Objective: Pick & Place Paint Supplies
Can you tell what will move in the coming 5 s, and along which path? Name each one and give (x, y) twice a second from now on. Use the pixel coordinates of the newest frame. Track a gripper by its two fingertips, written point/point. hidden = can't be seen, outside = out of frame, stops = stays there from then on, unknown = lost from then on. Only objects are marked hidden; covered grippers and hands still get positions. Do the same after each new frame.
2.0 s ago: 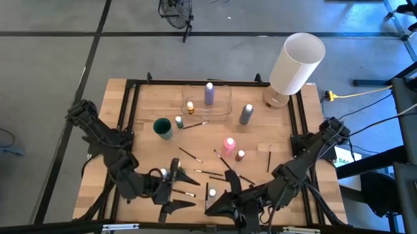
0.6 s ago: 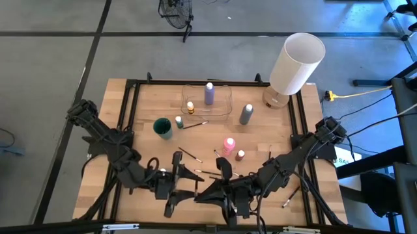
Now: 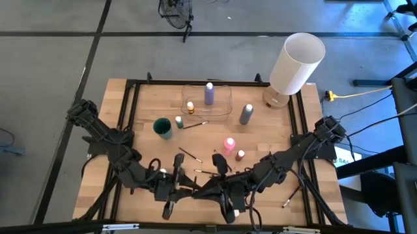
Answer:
black paintbrush: (194, 188) (194, 189) (194, 183) hidden hidden (171, 124) (168, 126) (166, 125) stops
robot's left gripper: (204, 189)/(203, 192) (202, 192)/(202, 193) (196, 179)/(196, 180) (175, 125)/(175, 126) (173, 118)/(174, 119) (173, 122)/(173, 123) (172, 126)/(173, 127) (171, 123)/(172, 123) (166, 113)/(167, 114) stops
robot's right gripper: (193, 198)/(193, 198) (193, 197)/(193, 196) (205, 194)/(207, 183) (229, 215)/(230, 203) (235, 217)/(236, 205) (230, 209)/(232, 198) (227, 206)/(229, 195) (227, 207)/(229, 195) (228, 208)/(229, 196) (225, 204)/(227, 193) (224, 200)/(225, 190)

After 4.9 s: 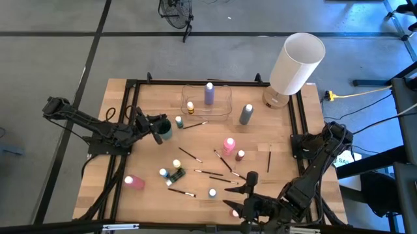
robot's left gripper: (167, 115)/(167, 116) (166, 115)/(166, 116) (166, 116)/(167, 117) (167, 117)/(168, 120) (164, 112)/(168, 119) (167, 133)/(168, 143) (171, 163)/(169, 173) (175, 178)/(175, 187) (175, 172)/(177, 180) (176, 175)/(178, 184) (176, 175)/(177, 184)

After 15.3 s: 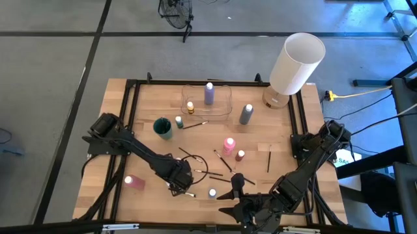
large green paint bottle: (176, 176) (176, 176) (176, 176) (176, 176) (176, 176) hidden (199, 163) (202, 170) (205, 178) (208, 188) (212, 200)
robot's left gripper: (174, 171)/(178, 182) (173, 172)/(177, 182) (174, 173)/(176, 180) (174, 174)/(176, 180) (175, 176)/(177, 182) (177, 175)/(179, 181) (193, 164)/(194, 171) (208, 152)/(210, 160) (220, 158)/(221, 170) (216, 183)/(211, 197) (221, 192)/(216, 206)
robot's right gripper: (219, 209)/(217, 199) (219, 209)/(217, 199) (219, 209)/(217, 199) (219, 209)/(217, 199) (219, 209)/(217, 199) (219, 210)/(217, 200) (218, 205)/(217, 195) (218, 190)/(220, 181) (216, 190)/(220, 180) (228, 220)/(230, 214) (232, 226)/(235, 222)

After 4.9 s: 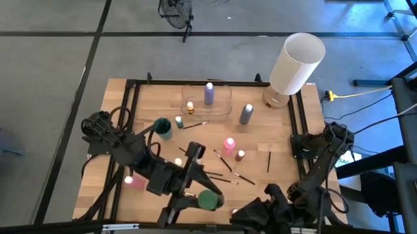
large green paint bottle: (210, 200) (218, 197) (221, 191) (223, 188) (223, 187) (223, 187) (225, 185) (223, 185) (225, 180) stops
robot's left gripper: (220, 193)/(215, 207) (226, 192)/(221, 206) (227, 188)/(222, 203) (231, 185)/(226, 199) (229, 187)/(224, 202) (228, 182)/(224, 197) (232, 178)/(228, 193) (232, 177)/(229, 192) stops
robot's right gripper: (231, 223)/(234, 219) (227, 225)/(234, 223) (232, 226)/(241, 230) (226, 214)/(237, 221) (227, 204)/(237, 215) (225, 190)/(237, 202) (228, 186)/(242, 197) (228, 189)/(243, 200) (225, 186)/(236, 195) (226, 183)/(236, 190) (227, 182)/(236, 190)

